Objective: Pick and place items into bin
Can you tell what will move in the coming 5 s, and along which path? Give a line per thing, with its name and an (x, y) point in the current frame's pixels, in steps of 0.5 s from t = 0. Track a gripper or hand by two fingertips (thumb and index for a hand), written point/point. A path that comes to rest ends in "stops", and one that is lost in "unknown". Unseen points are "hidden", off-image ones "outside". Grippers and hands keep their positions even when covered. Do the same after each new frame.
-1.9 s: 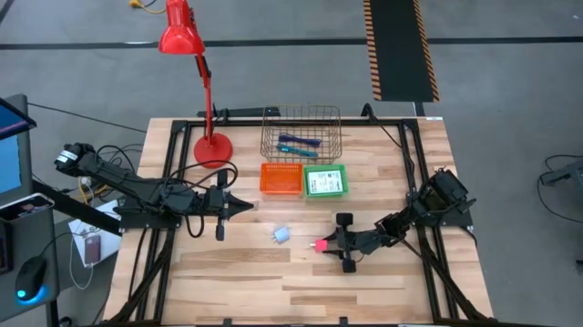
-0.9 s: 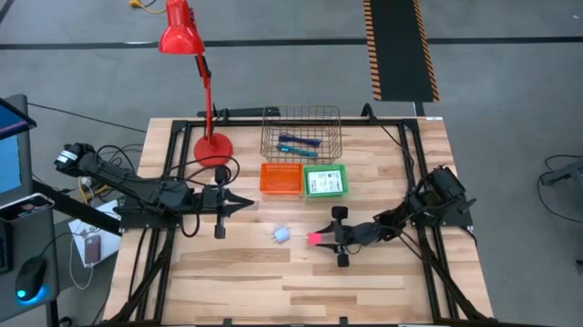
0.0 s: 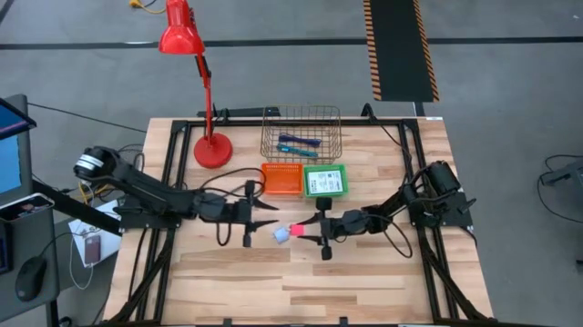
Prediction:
pink cube: (297, 230) (294, 228) (294, 228) (294, 229) (294, 230) (292, 229) (292, 228) (292, 227) (293, 225) (292, 218) (290, 210)
robot's left gripper: (279, 210)/(279, 220) (290, 222)/(288, 232) (287, 230)/(284, 240) (287, 221)/(286, 231) (288, 221)/(286, 231) (287, 223)/(287, 228) (287, 226)/(287, 226) (288, 225)/(288, 225) (288, 223)/(288, 223) (288, 221)/(288, 221) (285, 211)/(285, 211)
robot's right gripper: (297, 235)/(296, 226) (294, 234)/(294, 225) (294, 233)/(294, 225) (294, 235)/(293, 226) (294, 235)/(293, 226) (291, 234)/(291, 225) (291, 235)/(291, 226) (291, 234)/(291, 224) (291, 233)/(290, 222) (291, 230)/(291, 217) (290, 220)/(291, 207)

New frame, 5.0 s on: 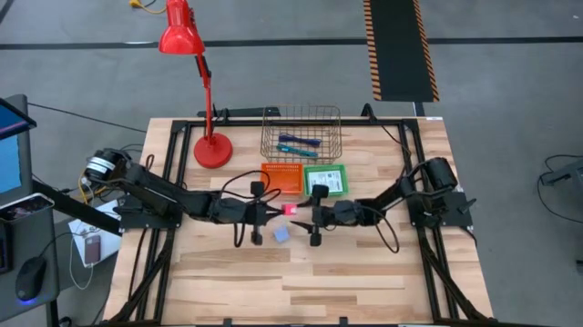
pink cube: (290, 210) (281, 181) (279, 171) (278, 175) (276, 179) stops
robot's left gripper: (285, 211)/(285, 211) (278, 184)/(278, 184) (276, 174)/(276, 174) (276, 175)/(276, 175) (276, 174)/(277, 178) (278, 186)/(279, 194) (275, 210)/(277, 218) (276, 224)/(279, 231) (285, 230)/(288, 238) (282, 222)/(285, 230) (281, 230)/(284, 237)
robot's right gripper: (290, 220)/(291, 207) (290, 218)/(291, 206) (291, 226)/(291, 214) (291, 226)/(292, 214) (291, 226)/(292, 214) (292, 224)/(293, 215) (300, 228)/(300, 216) (303, 229)/(303, 216) stops

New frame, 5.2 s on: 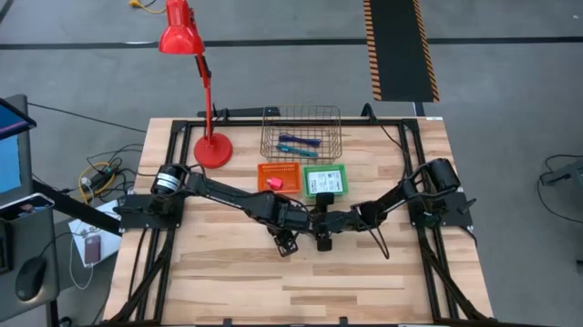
robot's left gripper: (283, 230)/(286, 238) (285, 228)/(287, 236) (285, 226)/(289, 235) (282, 224)/(289, 237) (279, 225)/(286, 239) (279, 229)/(284, 242) (279, 230)/(283, 241) (278, 230)/(282, 240) (277, 194)/(281, 205) (277, 165)/(280, 175) (280, 163)/(284, 176)

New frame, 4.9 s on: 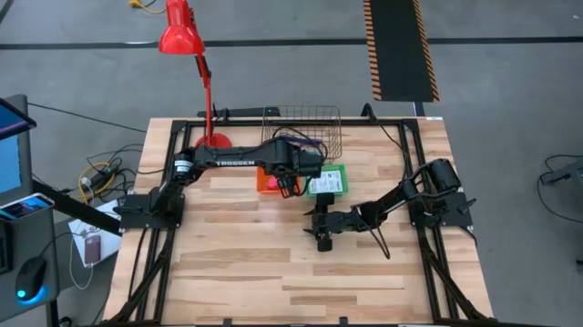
robot's left gripper: (280, 162)/(284, 175) (272, 169)/(276, 182) (285, 175)/(288, 190) (301, 165)/(303, 184) (292, 160)/(295, 177) (260, 172)/(262, 186) (227, 163)/(227, 177) (222, 169)/(224, 181) (226, 176)/(228, 188) stops
robot's right gripper: (305, 231)/(305, 217) (305, 231)/(305, 217) (303, 230)/(302, 215) (322, 204)/(323, 187) (383, 179)/(381, 162) (394, 181)/(392, 164) (404, 172)/(403, 156) (399, 176)/(398, 160) (371, 187)/(372, 173) (364, 182)/(366, 170) (364, 185)/(366, 173)

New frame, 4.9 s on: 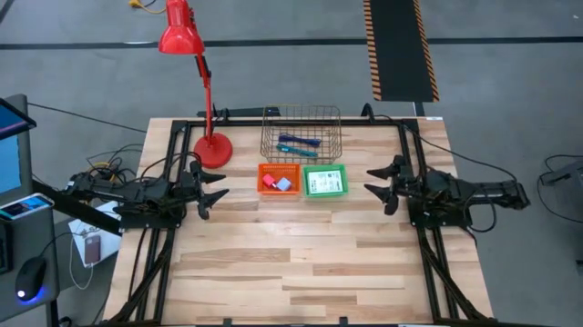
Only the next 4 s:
human hand: outside outside outside outside outside (10, 290)/(20, 281) (21, 268)/(35, 262) stops

